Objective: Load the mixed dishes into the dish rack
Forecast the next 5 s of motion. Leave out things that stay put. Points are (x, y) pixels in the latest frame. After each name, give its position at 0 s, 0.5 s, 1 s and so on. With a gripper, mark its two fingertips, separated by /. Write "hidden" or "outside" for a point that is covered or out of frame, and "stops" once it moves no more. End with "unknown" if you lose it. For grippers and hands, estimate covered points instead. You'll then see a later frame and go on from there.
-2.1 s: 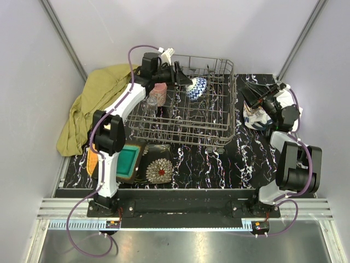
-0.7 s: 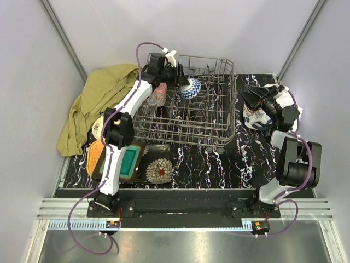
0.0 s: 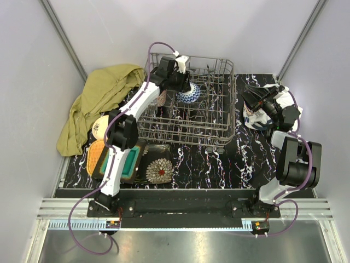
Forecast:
blue and white patterned bowl: (189, 93) (188, 94) (190, 91) (191, 85) (193, 82) (192, 83) (192, 82) (192, 82) (191, 83) stops
robot's left gripper: (183, 86)/(190, 88) (184, 87)/(191, 90) (185, 84)/(192, 87) (187, 78)/(194, 82) (188, 77)/(195, 80) (187, 76)/(194, 79) (187, 76)/(194, 79) (187, 76)/(194, 78) (185, 72)/(197, 77) (184, 68)/(199, 74) (161, 24)/(183, 31)
robot's right gripper: (246, 86)/(241, 91) (245, 86)/(241, 92) (245, 87)/(241, 92) (246, 87)/(241, 92) (246, 87)/(241, 92) (246, 87)/(241, 93) (246, 87)/(241, 93) (245, 88)/(241, 93) (246, 88)/(241, 93) (248, 82)/(243, 88) (248, 72)/(247, 77)

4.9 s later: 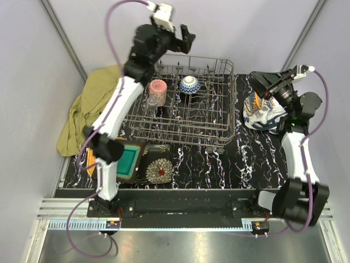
robot's left gripper: (174, 28)/(193, 35) (133, 69)/(154, 74) (110, 94)/(132, 97) (100, 101)/(124, 100) (97, 103)/(121, 102) stops
robot's right gripper: (251, 72)/(249, 78) (221, 99)/(226, 105) (175, 142)/(189, 144) (148, 166)/(163, 164) (134, 172)/(145, 170) (131, 170)/(140, 169) (130, 171)/(137, 171) (128, 168)/(129, 168) (131, 168)/(131, 168) (132, 166)/(132, 166) (133, 165)/(133, 165)

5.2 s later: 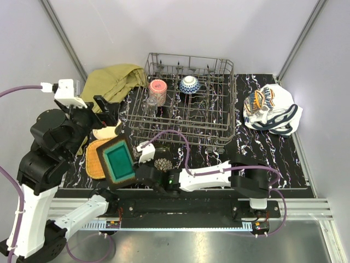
square teal plate with brown rim: (119, 162) (150, 139) (201, 102) (234, 70) (225, 50) (204, 41) (205, 41) (211, 45) (217, 51) (221, 56) (216, 66)
robot's left gripper: (94, 103)/(119, 102) (84, 96)/(110, 94) (86, 94)/(112, 92) (95, 94)/(120, 93) (105, 94)/(129, 93) (104, 93)/(128, 93) (104, 92)/(128, 91) (100, 89)/(123, 86) (101, 87)/(124, 84) (102, 85)/(124, 82) (103, 85)/(125, 81)
robot's right gripper: (134, 165)/(134, 165) (141, 154)/(141, 154) (197, 122)/(197, 122) (268, 86)/(268, 86) (253, 68)/(253, 68) (217, 55)/(217, 55) (219, 46)/(219, 46) (225, 58)/(225, 58) (232, 62)/(232, 62) (241, 54)/(241, 54) (237, 61)/(237, 61)

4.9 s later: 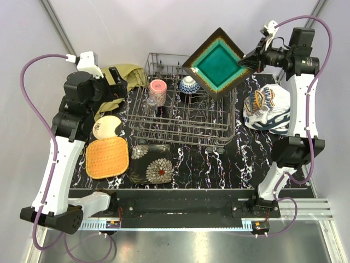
square teal plate with brown rim: (218, 64) (208, 74) (216, 86) (214, 96) (208, 107) (207, 108) (207, 109) (206, 108) (206, 106) (208, 98) (209, 93)
robot's left gripper: (103, 85)/(125, 82) (104, 85)/(126, 81) (106, 85)/(127, 81) (107, 86)/(128, 82) (107, 86)/(128, 82) (108, 87)/(129, 83) (109, 88)/(130, 84) (113, 89)/(132, 84) (112, 88)/(131, 82) stops
robot's right gripper: (238, 61)/(238, 61) (224, 67)/(224, 67) (229, 77)/(229, 77) (225, 86)/(225, 86) (217, 97)/(217, 97) (216, 99)/(216, 99) (218, 101)/(218, 101) (217, 101)/(217, 101) (218, 100)/(218, 100) (221, 88)/(221, 88) (221, 84)/(221, 84)

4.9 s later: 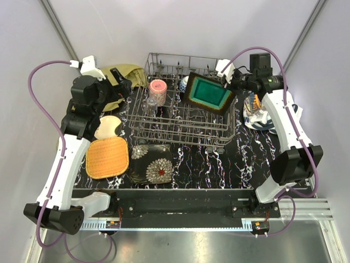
square teal plate with brown rim: (209, 93) (208, 94) (207, 100) (204, 104) (202, 105) (201, 105) (201, 104) (201, 97) (200, 70) (191, 47) (175, 54)
robot's right gripper: (222, 85)/(222, 85) (220, 85)/(220, 85) (217, 92)/(217, 92) (214, 94)/(214, 94) (212, 96)/(212, 96) (211, 95)/(211, 95) (211, 95)/(211, 95) (212, 90)/(212, 90) (217, 57)/(217, 57) (206, 44)/(206, 44) (189, 49)/(189, 49)

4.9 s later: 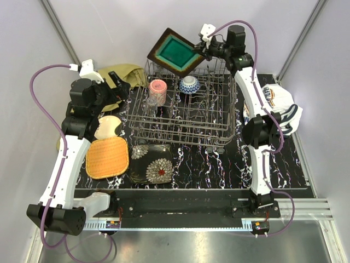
square teal plate with brown rim: (176, 53) (170, 63) (169, 67) (169, 71) (169, 72) (168, 73) (167, 76) stops
robot's left gripper: (110, 89)/(128, 84) (110, 91)/(128, 85) (110, 91)/(128, 85) (110, 91)/(129, 86) (111, 91)/(130, 86) (111, 91)/(130, 86) (111, 91)/(130, 87) (110, 92)/(129, 88) (110, 93)/(129, 89) stops
robot's right gripper: (192, 48)/(192, 48) (181, 58)/(181, 58) (181, 63)/(181, 63) (180, 64)/(180, 64) (180, 65)/(180, 65) (179, 66)/(179, 66) (177, 71)/(177, 71) stops

